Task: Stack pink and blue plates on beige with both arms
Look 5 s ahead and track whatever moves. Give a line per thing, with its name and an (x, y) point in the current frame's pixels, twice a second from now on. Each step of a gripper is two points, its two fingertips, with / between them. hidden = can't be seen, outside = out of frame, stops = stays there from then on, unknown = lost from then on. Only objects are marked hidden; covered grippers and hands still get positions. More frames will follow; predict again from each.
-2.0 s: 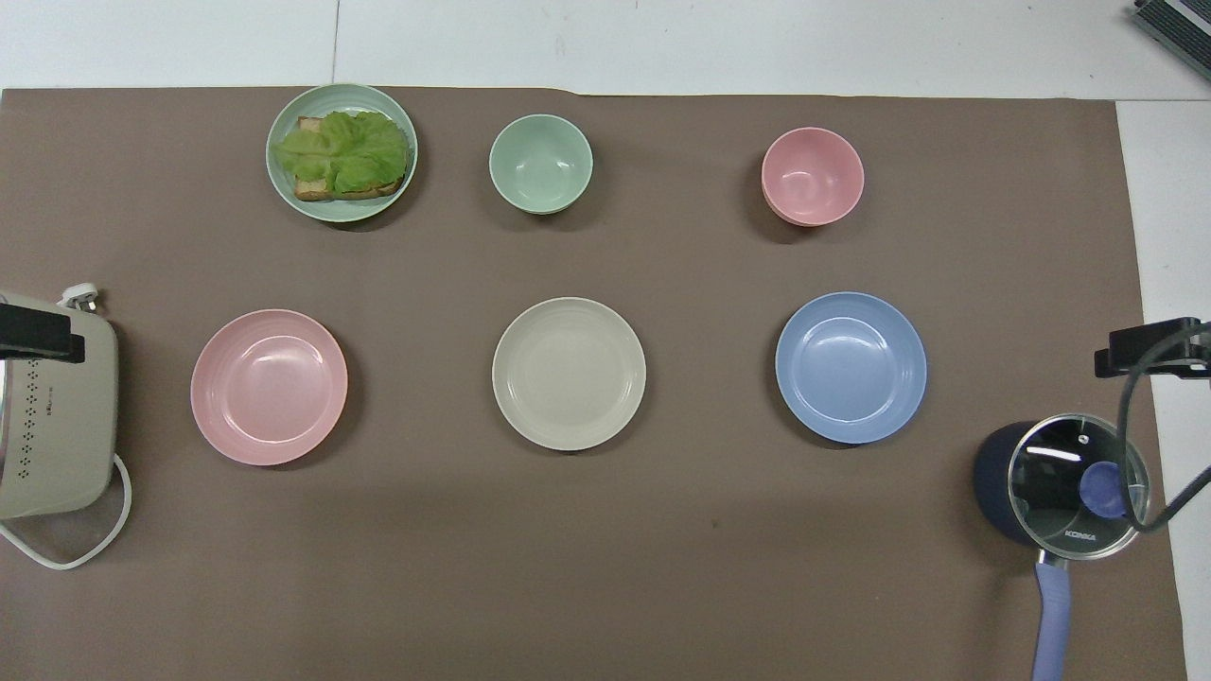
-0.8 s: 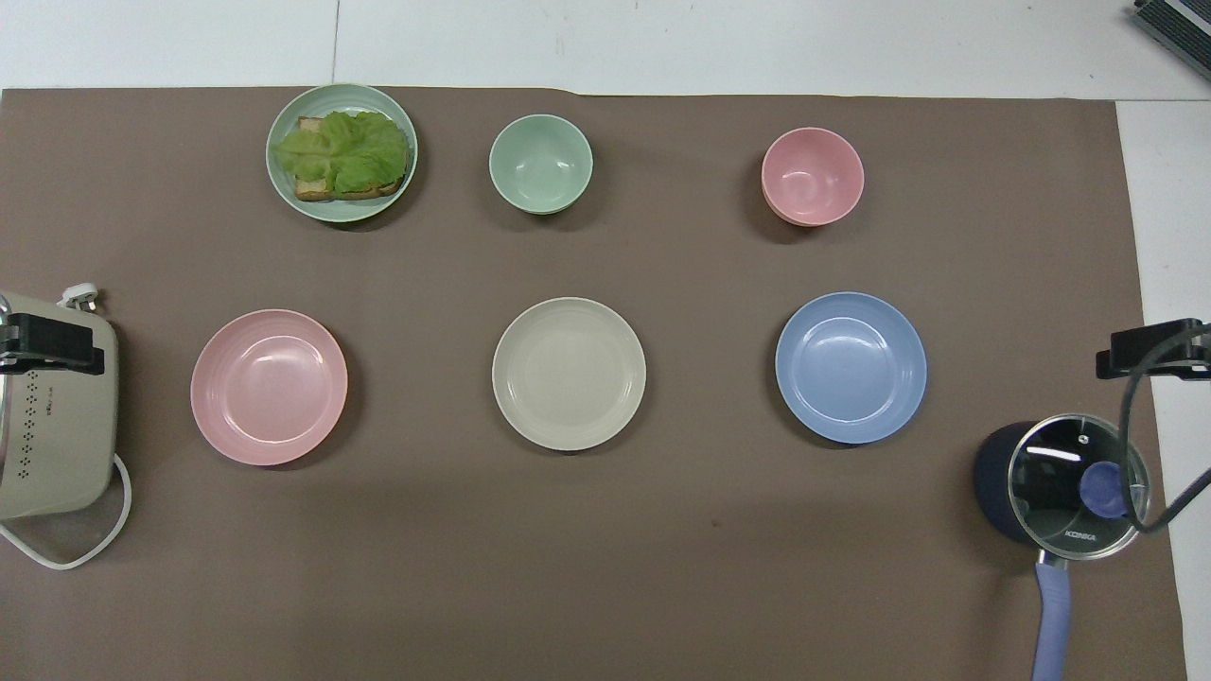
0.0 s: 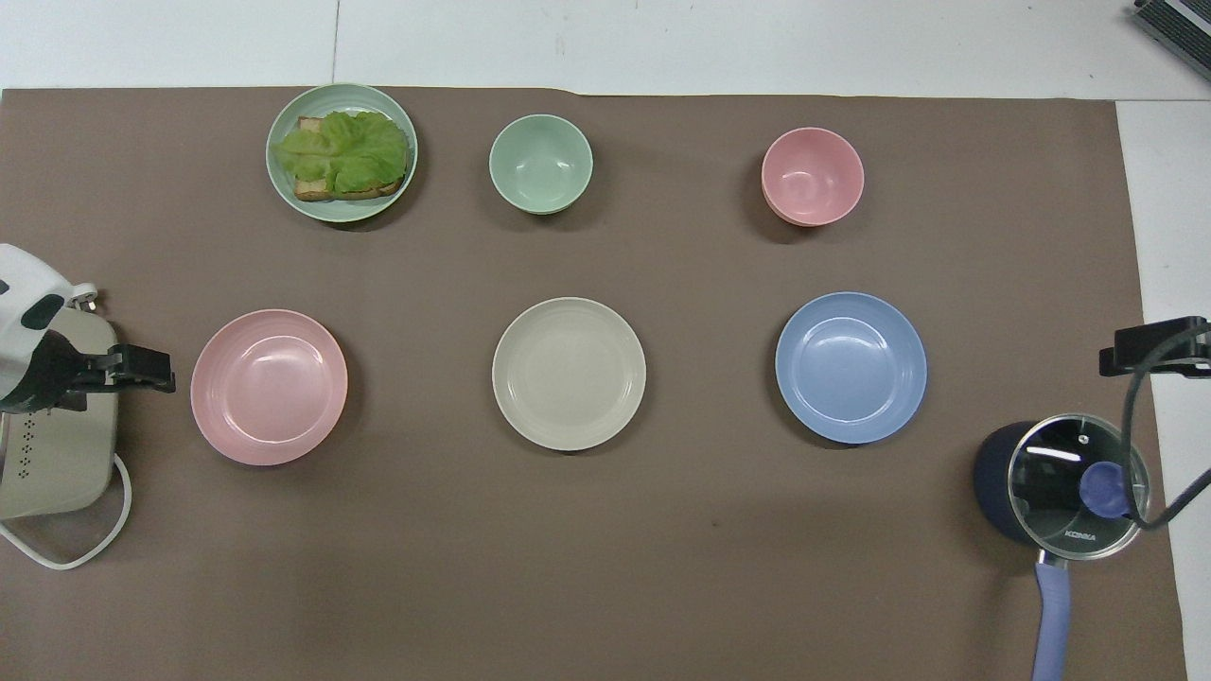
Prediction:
pink plate: (269, 386) (269, 386) (269, 386) (270, 386) (273, 386) (277, 388) (287, 388) (397, 385) (499, 371) (558, 370) (570, 369)
robot's left gripper: (165, 381)/(81, 400) (206, 382)/(132, 399) (218, 384)/(149, 403) (221, 393)/(161, 410) (198, 402)/(195, 403) (198, 407)/(196, 407) (189, 404)/(186, 404) (317, 401)/(314, 402) (418, 388)/(415, 389) (484, 390)/(481, 391) (496, 389)/(494, 390)

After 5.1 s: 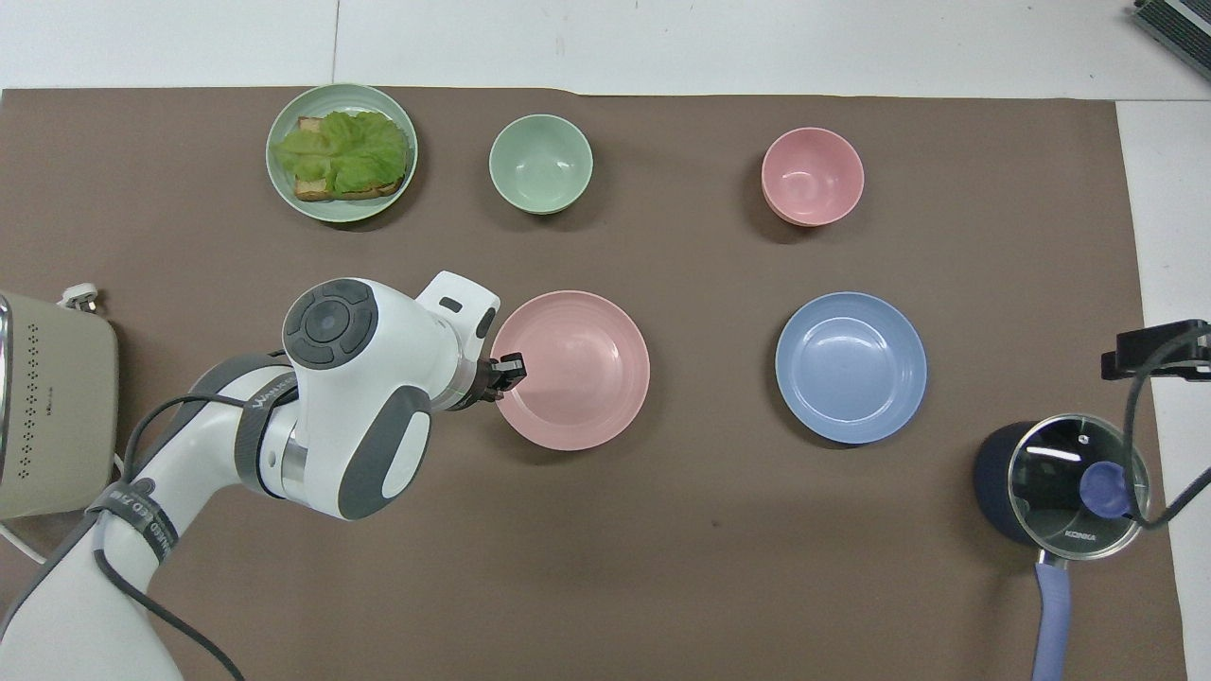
blue plate: (851, 367) (851, 367) (851, 367) (851, 367) (851, 367) (851, 367) (851, 367) (853, 365) (855, 358) (850, 357) (803, 364)
robot's left gripper: (497, 387)/(494, 388) (520, 375)/(466, 394) (435, 357)/(363, 373) (300, 335)/(218, 348) (199, 311)/(106, 324) (118, 307)/(17, 318) (120, 306)/(19, 317) (121, 306)/(20, 317) (122, 306)/(20, 317) (127, 306)/(25, 316) (133, 306)/(32, 315)
robot's right gripper: outside/(1112, 366) outside/(1114, 368) outside/(1117, 360) (1159, 350)/(1061, 338) (1055, 338)/(976, 331) (992, 347)/(922, 342) (966, 364)/(901, 360) (937, 364)/(917, 363) (926, 360)/(922, 360) (933, 341)/(929, 342) (894, 347)/(890, 347)

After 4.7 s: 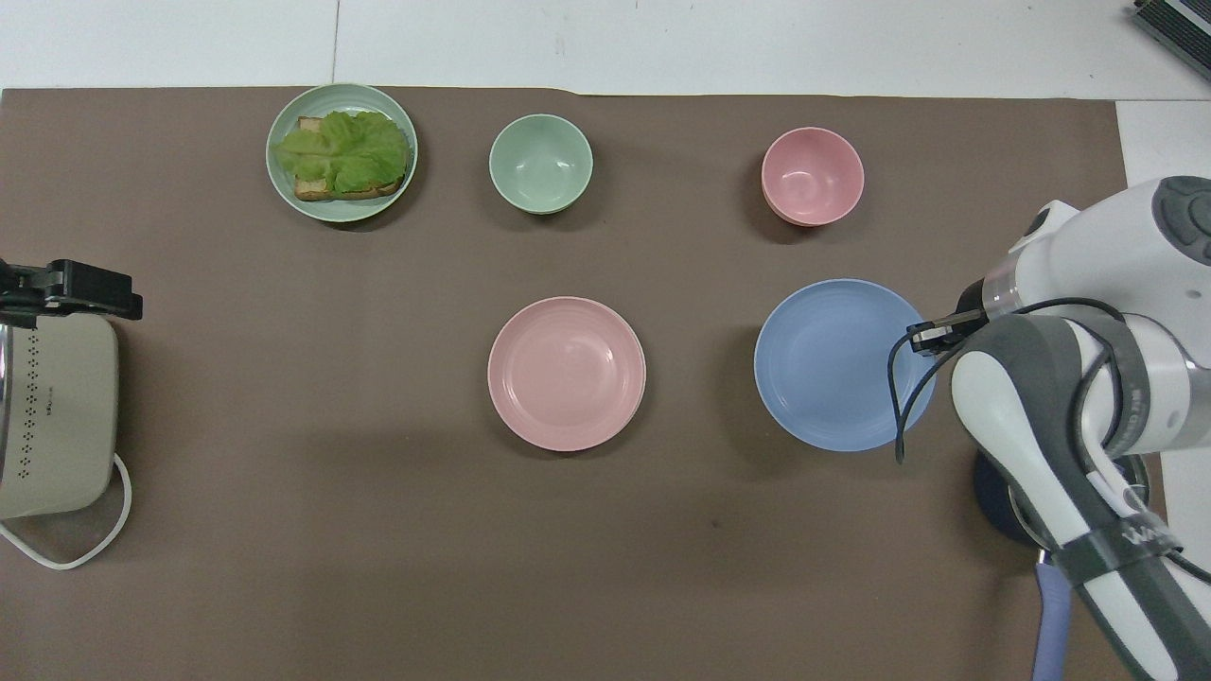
blue plate: (844, 365) (777, 363) (658, 367) (592, 369) (580, 373) stops
robot's right gripper: (928, 346)/(924, 346) (862, 343)/(858, 344) (722, 364)/(719, 364) (671, 365)/(667, 365) (654, 374)/(651, 374) (658, 375)/(655, 375) (663, 378)/(652, 378) (672, 380)/(627, 378) (687, 362)/(619, 358) (844, 306)/(765, 299) (983, 298)/(888, 279)

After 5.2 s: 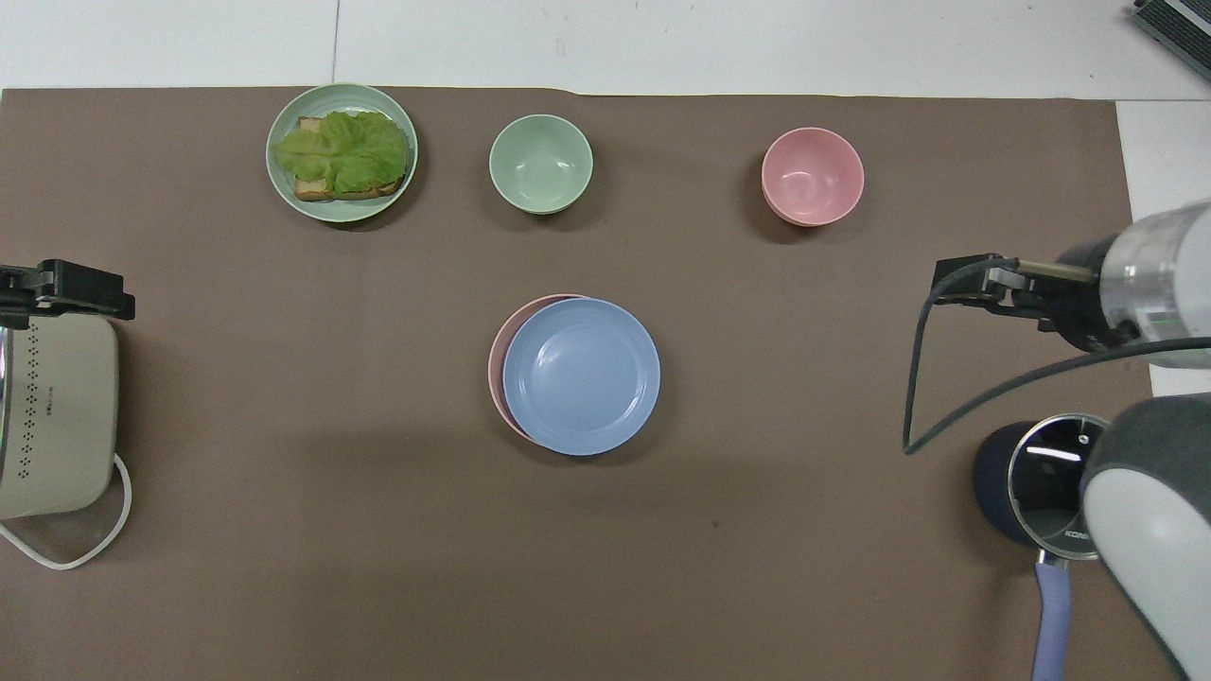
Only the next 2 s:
robot's right gripper: (1041, 317)/(942, 292) (1150, 353)/(1043, 335) (1148, 361)/(1043, 342) (1183, 356)/(1078, 345) (1183, 336)/(1078, 326)

